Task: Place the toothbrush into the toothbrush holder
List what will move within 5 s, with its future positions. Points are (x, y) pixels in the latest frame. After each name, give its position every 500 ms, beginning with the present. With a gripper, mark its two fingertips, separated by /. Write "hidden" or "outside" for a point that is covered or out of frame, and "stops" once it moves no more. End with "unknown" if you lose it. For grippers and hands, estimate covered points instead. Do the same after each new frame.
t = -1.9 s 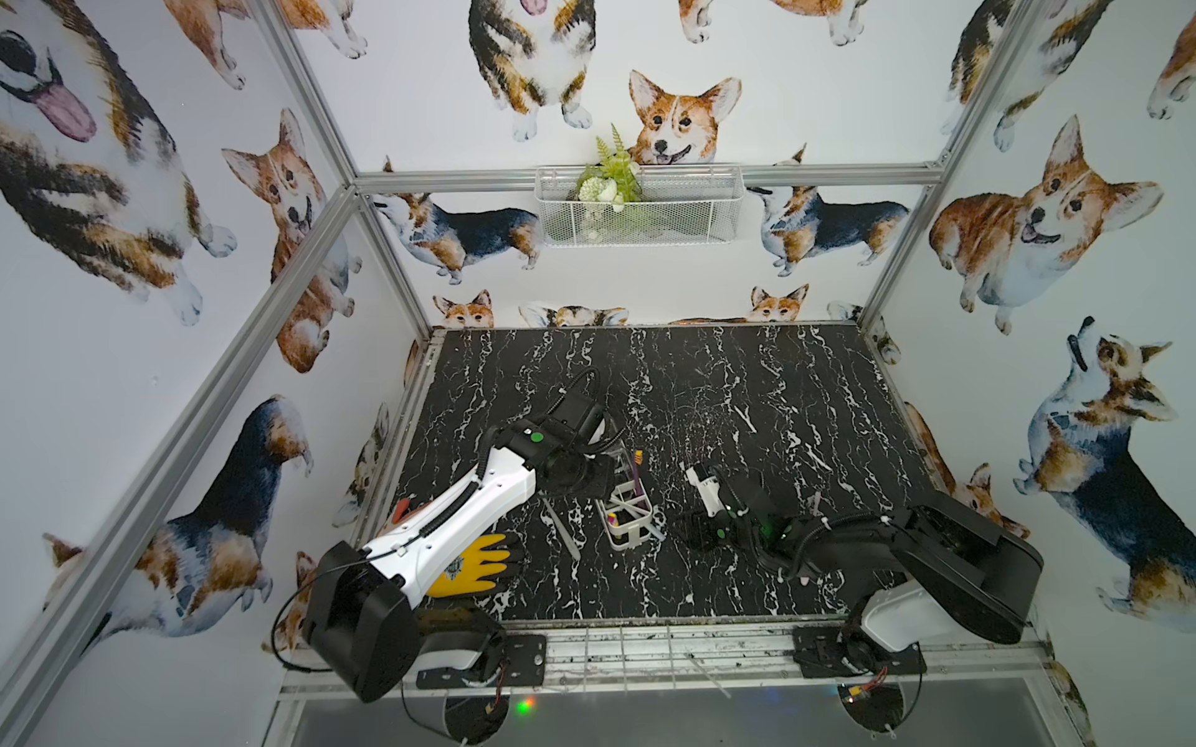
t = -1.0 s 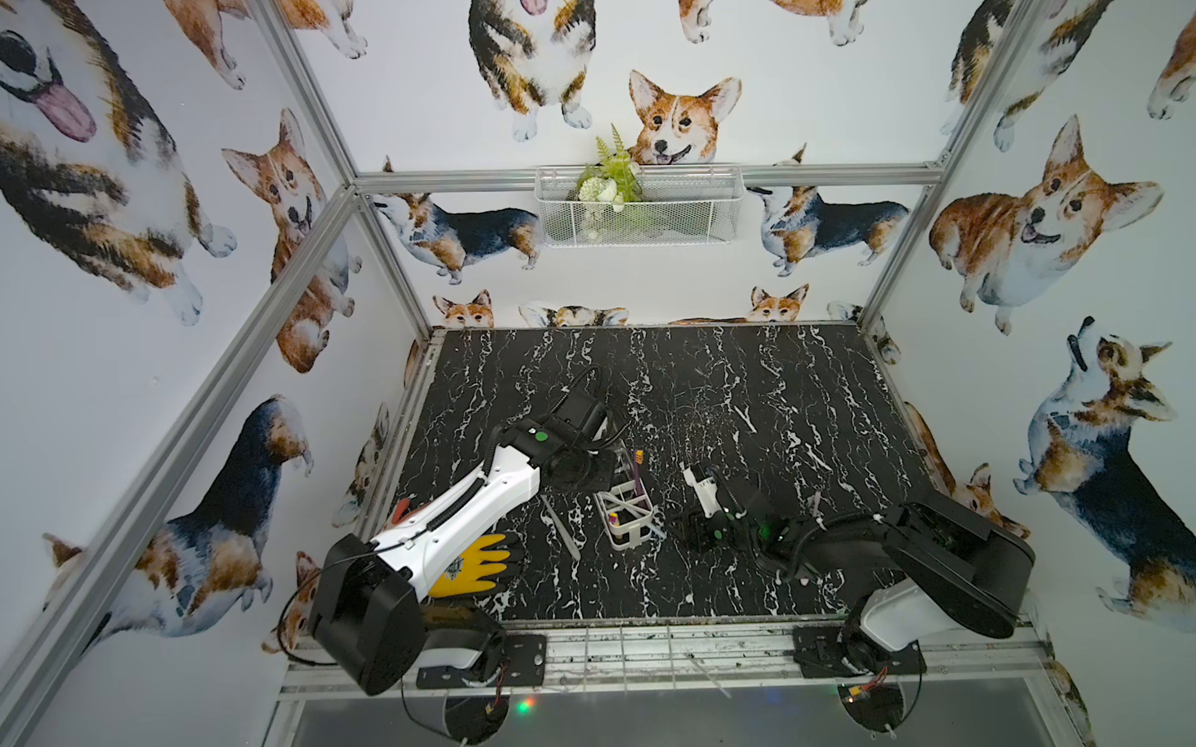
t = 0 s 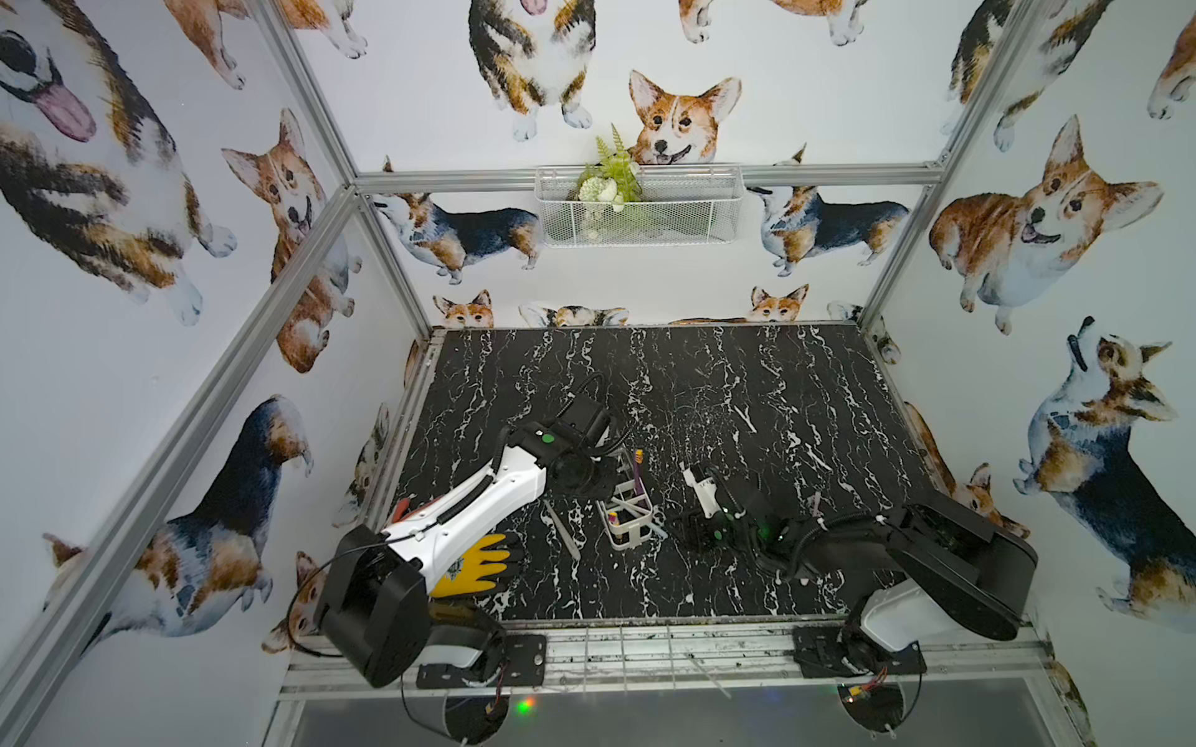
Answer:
pink toothbrush: (809, 551) (809, 551) (809, 551) (809, 551) (809, 551) (809, 551) (809, 551) (791, 540) (731, 517) (710, 512) (710, 514)
yellow toothbrush: (637, 465) (635, 471) (637, 481) (625, 515) stops
right gripper: (676, 540)/(675, 523) (676, 540)/(675, 523) (677, 542)/(675, 525) (679, 542)/(677, 525) (681, 539)/(679, 522) (707, 522)/(706, 503) (762, 522)/(766, 504) (772, 515)/(781, 500) (717, 487)/(728, 474) (695, 500)/(705, 485) (694, 524)/(701, 508)

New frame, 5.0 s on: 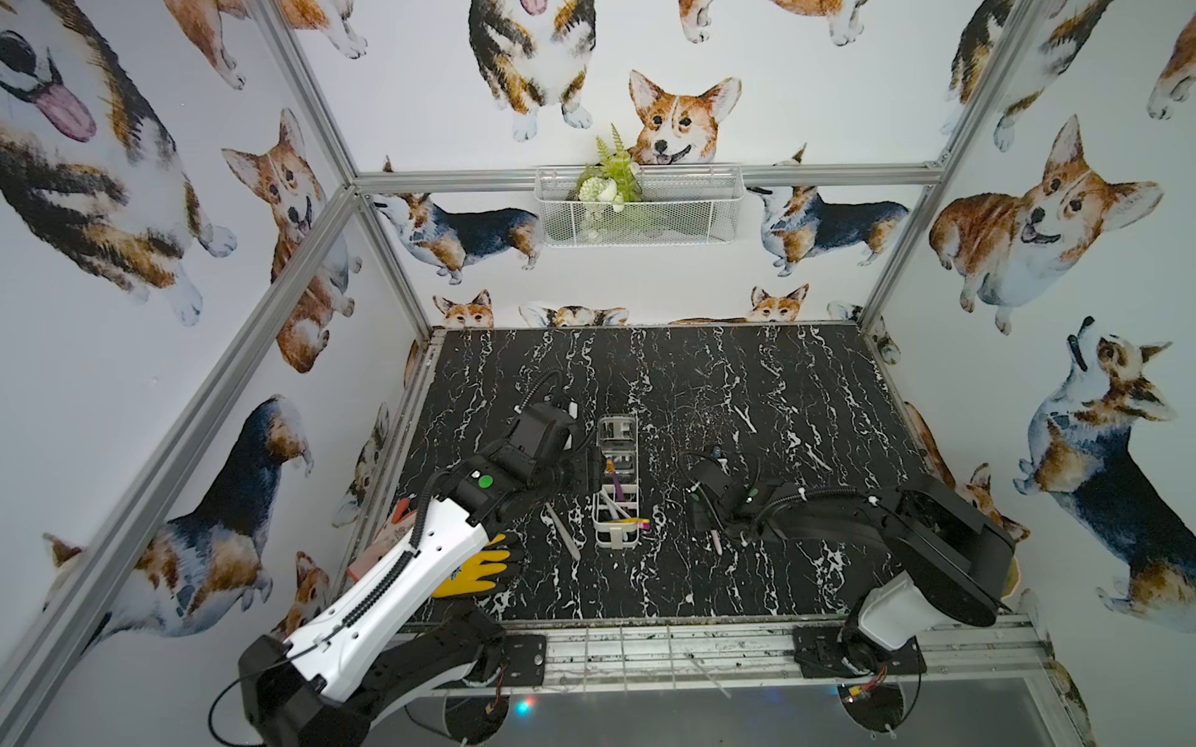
pink toothbrush: (710, 514) (709, 514) (706, 513) (690, 511) (675, 516) (635, 489) (610, 498) stops
left gripper: (596, 489)/(602, 454) (618, 489)/(624, 457) (642, 489)/(648, 460) (675, 489)/(679, 462) (664, 488)/(668, 466) (630, 474)/(635, 456) (606, 482)/(617, 461) (605, 484)/(617, 464) (615, 490)/(626, 472) (618, 499)/(629, 482) (615, 509)/(626, 492)
right gripper: (693, 525)/(701, 508) (698, 520)/(702, 505) (699, 514)/(699, 501) (674, 503)/(678, 491) (677, 503)/(682, 491) (708, 497)/(720, 480) (691, 505)/(705, 491) stops

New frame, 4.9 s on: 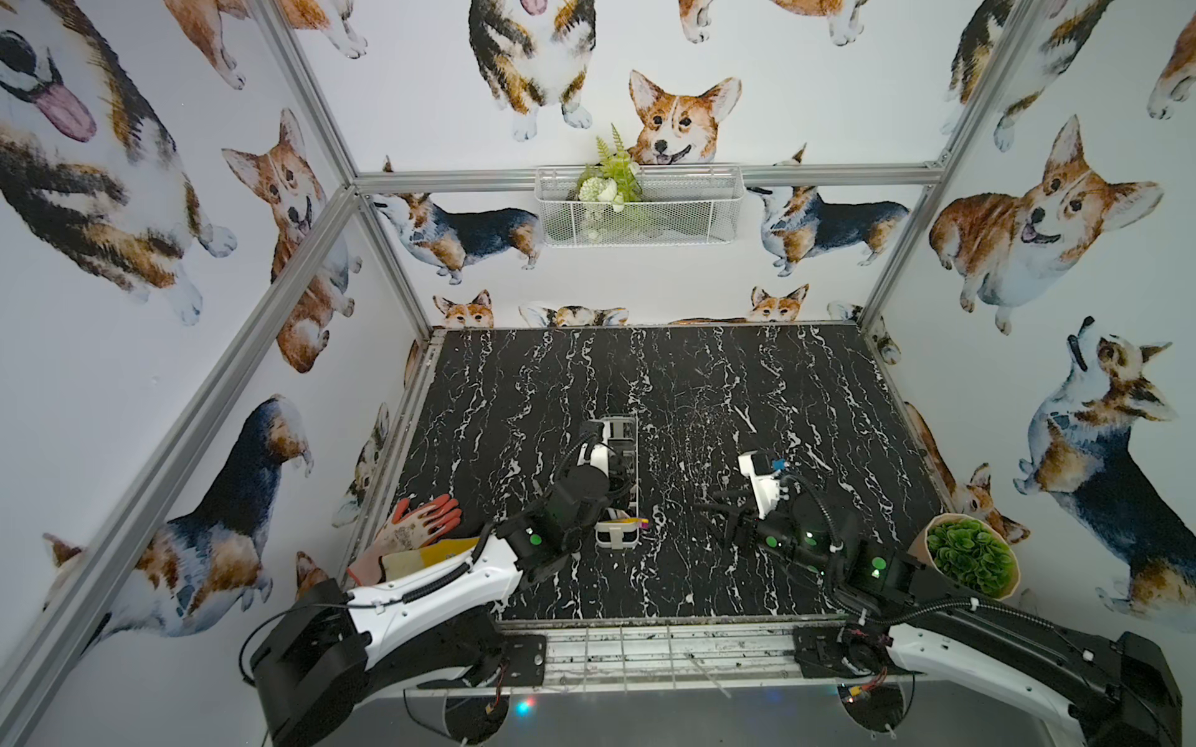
pink toothbrush: (609, 499) (609, 499) (609, 499) (613, 486) (615, 480) stops
purple toothbrush: (626, 506) (636, 508) (647, 510) (645, 508) (639, 493) (634, 463) stops
left gripper: (615, 510)/(626, 493) (614, 502)/(625, 484) (613, 495)/(624, 474) (597, 491)/(603, 466) (591, 501)/(595, 469) (593, 497)/(597, 463) (602, 473)/(607, 440) (623, 451)/(628, 422) (630, 452)/(634, 426) (634, 459)/(639, 436) (635, 472)/(644, 450)
right gripper: (693, 508)/(706, 495) (687, 519)/(693, 505) (680, 530)/(680, 515) (667, 532)/(667, 517) (656, 533)/(657, 518) (653, 528)/(655, 513) (656, 527)/(656, 512) (656, 527)/(656, 512) (657, 527)/(657, 512) (665, 530)/(665, 515) (685, 539)/(685, 523)

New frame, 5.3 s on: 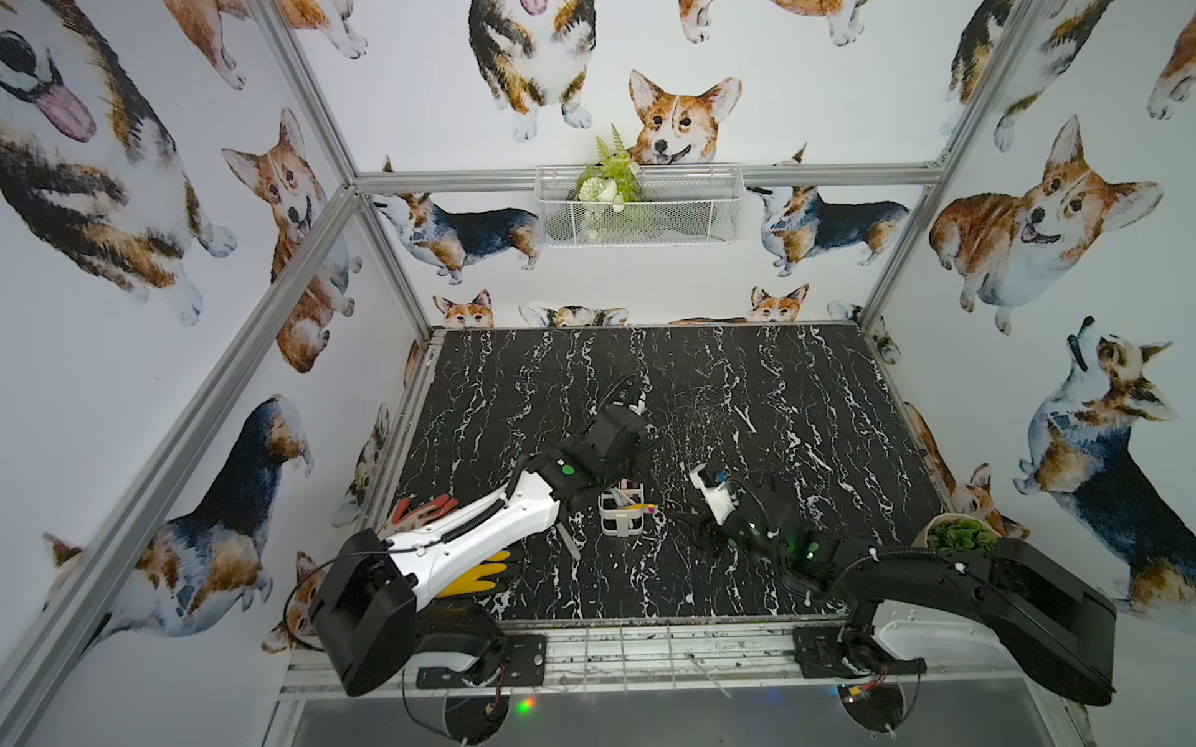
grey toothbrush: (559, 525) (559, 525) (559, 525) (557, 521) (551, 519) (542, 524) (542, 519) (547, 511) (550, 509) (554, 507) (577, 479)
yellow toothbrush: (635, 508) (635, 508) (635, 508) hidden hidden (617, 491) (617, 491) (617, 491) (617, 491) (614, 491) (603, 494)
left gripper: (637, 480)/(647, 459) (605, 476)/(613, 453) (574, 472)/(579, 446) (508, 489)/(510, 461) (508, 484)/(508, 456) (510, 484)/(510, 456) (511, 487)/(510, 459) (516, 491)/(516, 465) (522, 494)/(526, 472) (528, 493)/(534, 472) (559, 459)/(564, 436)
right gripper: (701, 545)/(701, 529) (671, 563)/(669, 545) (641, 581)/(637, 562) (564, 549)/(559, 530) (557, 549)/(551, 529) (557, 557)/(550, 536) (567, 557)/(560, 537) (576, 554)/(570, 533) (576, 552)/(570, 531) (577, 550)/(571, 529) (640, 522)/(636, 502)

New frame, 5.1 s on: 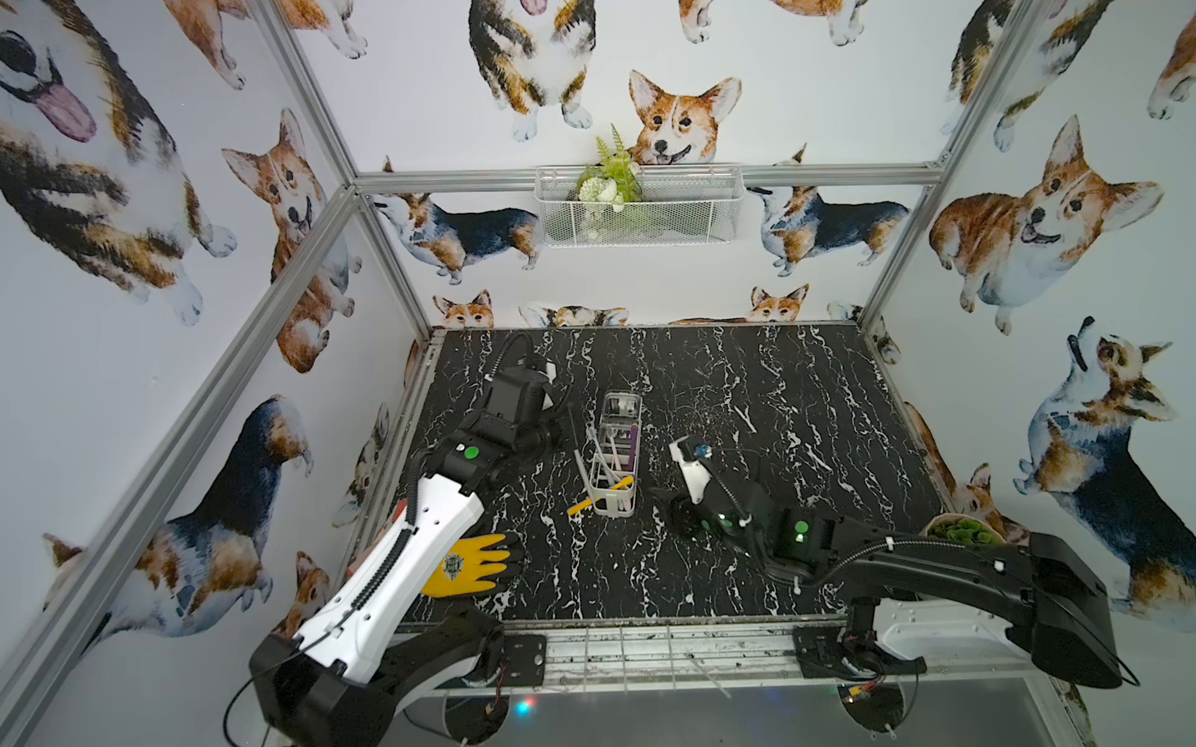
pink toothbrush: (615, 456) (615, 456) (615, 456) (616, 469) (619, 511) (620, 516) (623, 530) (624, 538) (624, 538) (627, 536) (636, 533)
grey toothbrush: (583, 472) (600, 459) (602, 459) (602, 459) hidden hidden (604, 461) (604, 461) (604, 458) stops
yellow toothbrush: (600, 495) (600, 495) (600, 495) (600, 495) (603, 495) (608, 495) (601, 498) (596, 500) (608, 488) (609, 474) (619, 471)
left gripper: (566, 450)/(572, 428) (611, 437)/(619, 413) (622, 433)/(629, 409) (625, 444)/(635, 422) (620, 470)/(633, 449) (616, 469)/(631, 446) (601, 482)/(612, 457) (582, 497)/(591, 473) (574, 500)/(584, 476) stops
right gripper: (656, 515)/(652, 495) (691, 510)/(688, 489) (684, 520)/(682, 499) (682, 521)/(681, 500) (683, 522)/(681, 502) (675, 527)/(673, 508) (645, 516)/(642, 497) (623, 506)/(620, 488) (627, 501)/(623, 483) (630, 491)/(626, 472) (635, 483)/(629, 466)

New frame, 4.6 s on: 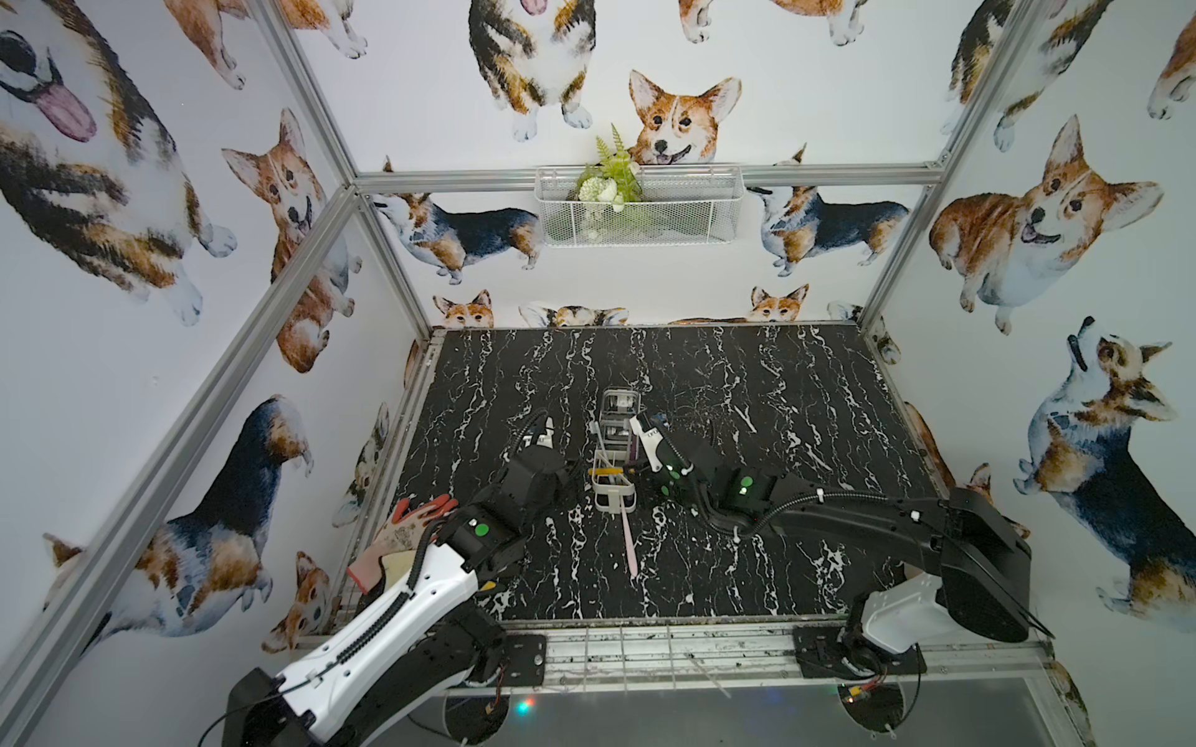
pink toothbrush: (628, 536) (637, 532) (637, 532) (637, 532) (637, 532) (637, 532) (635, 522) (629, 499) stops
left gripper: (572, 500)/(581, 476) (572, 500)/(581, 476) (572, 500)/(581, 476) (571, 500)/(581, 476) (570, 498)/(577, 473) (569, 493)/(572, 466) (566, 493)/(568, 464) (565, 489)/(566, 461) (567, 474)/(569, 446) (576, 471)/(578, 443) (577, 472)/(579, 444)
right gripper: (630, 489)/(626, 471) (635, 482)/(630, 465) (633, 481)/(627, 464) (640, 489)/(635, 472) (653, 522)/(648, 504) (648, 558)/(639, 540) (647, 555)/(638, 536) (647, 545)/(641, 526) stops

